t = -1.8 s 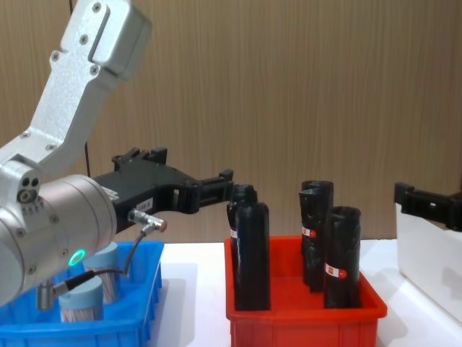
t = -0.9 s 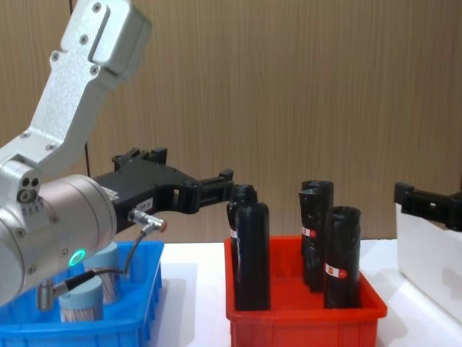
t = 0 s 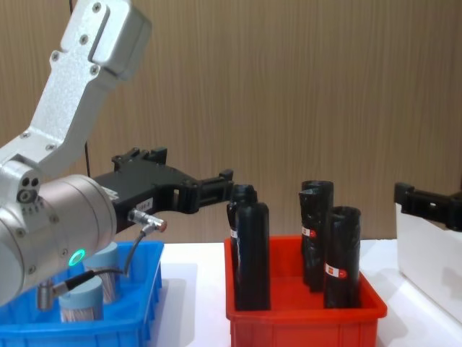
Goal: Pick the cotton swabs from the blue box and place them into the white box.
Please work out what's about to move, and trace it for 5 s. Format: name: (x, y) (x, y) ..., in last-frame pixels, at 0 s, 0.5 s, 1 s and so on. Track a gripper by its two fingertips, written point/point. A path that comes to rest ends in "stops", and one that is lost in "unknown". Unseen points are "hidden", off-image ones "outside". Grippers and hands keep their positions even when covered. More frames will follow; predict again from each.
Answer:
clear jar of sticks with blue lid: (81, 309) (81, 309) (81, 309) (81, 309) (81, 309) (81, 309) (81, 309) (81, 309) (84, 308) (91, 297) (112, 256)
left gripper: (230, 184)/(163, 156) (202, 189)/(136, 163) (168, 192)/(102, 172) (148, 207)/(82, 194) (127, 222)/(63, 216) (107, 238)/(43, 238) (111, 254)/(47, 254) (114, 271)/(56, 273) (114, 284)/(69, 285) (116, 279)/(79, 278) (137, 236)/(102, 236)

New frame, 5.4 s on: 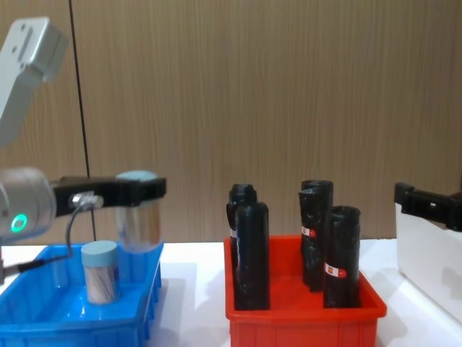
clear jar of sticks with blue lid: (138, 212) (188, 182) (236, 166) (262, 156) (278, 148) (281, 146) stops
left gripper: (162, 187)/(128, 187) (213, 153)/(178, 154) (261, 133)/(227, 135) (288, 122)/(253, 125) (307, 114)/(271, 118) (310, 112)/(274, 116) stops
right gripper: (398, 194)/(461, 184) (398, 194)/(461, 184) (398, 194)/(461, 184) (398, 194)/(461, 184) (394, 195)/(458, 185) (377, 199)/(439, 188) (355, 193)/(413, 185) (331, 183)/(384, 177) (304, 167)/(355, 165) (285, 159)/(335, 159) (275, 164)/(324, 163)

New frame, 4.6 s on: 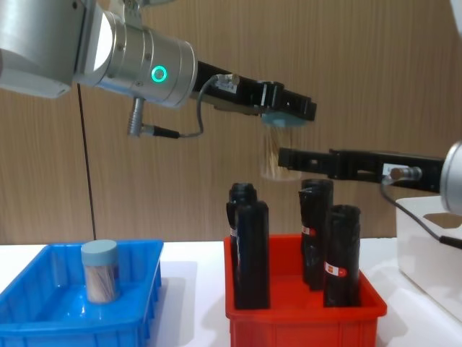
clear jar of sticks with blue lid: (282, 145) (282, 145) (282, 145) (282, 145) (282, 145) (282, 142) (285, 133) (289, 127) (309, 136) (359, 145) (416, 154)
left gripper: (313, 111)/(275, 115) (313, 111)/(275, 115) (313, 111)/(275, 115) (313, 111)/(275, 115) (313, 111)/(275, 115) (313, 110)/(275, 114) (317, 110)/(268, 112) stops
right gripper: (282, 158)/(332, 158) (274, 165)/(322, 164) (268, 169)/(314, 168) (263, 167)/(308, 166) (258, 165)/(300, 164) (257, 160)/(294, 160) (260, 152)/(294, 151) (263, 148)/(298, 148) (284, 157)/(317, 157) (338, 166)/(365, 165) (399, 174)/(419, 173)

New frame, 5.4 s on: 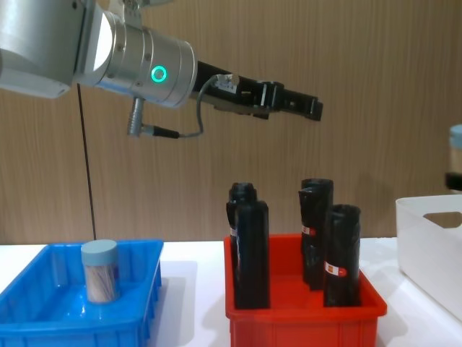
left gripper: (319, 111)/(264, 111) (319, 111)/(264, 111) (319, 111)/(264, 111) (319, 111)/(264, 111) (319, 111)/(264, 111) (315, 115)/(260, 114) (292, 140)/(236, 129) (267, 162)/(210, 144) (250, 172)/(189, 149) (233, 182)/(167, 155) (230, 184)/(163, 156)
right gripper: (448, 181)/(461, 179) outside outside outside outside outside outside (448, 208)/(461, 199) (425, 202)/(461, 192) (402, 195)/(461, 186) (398, 194)/(461, 184)

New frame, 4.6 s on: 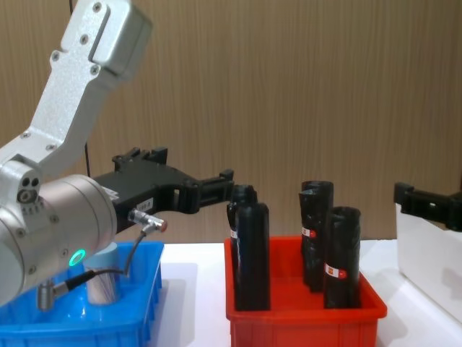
right gripper: (397, 194)/(461, 184) (398, 194)/(461, 184) (398, 194)/(461, 184) (398, 194)/(461, 184) (398, 194)/(461, 184) (398, 194)/(461, 184) (404, 207)/(461, 197) (389, 220)/(442, 210) (375, 232)/(422, 223) (355, 241)/(400, 232) (334, 243)/(377, 234)

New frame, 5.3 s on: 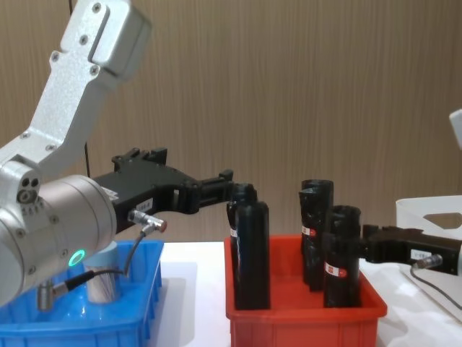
black garbage bag roll: (342, 266) (339, 265) (335, 264) (345, 232) (379, 173) (430, 133) hidden hidden hidden hidden hidden
right gripper: (325, 242)/(366, 233) (319, 240)/(356, 232) (313, 238)/(346, 231) (324, 201)/(357, 195) (361, 140)/(397, 138) (414, 99)/(443, 98) outside outside outside outside outside

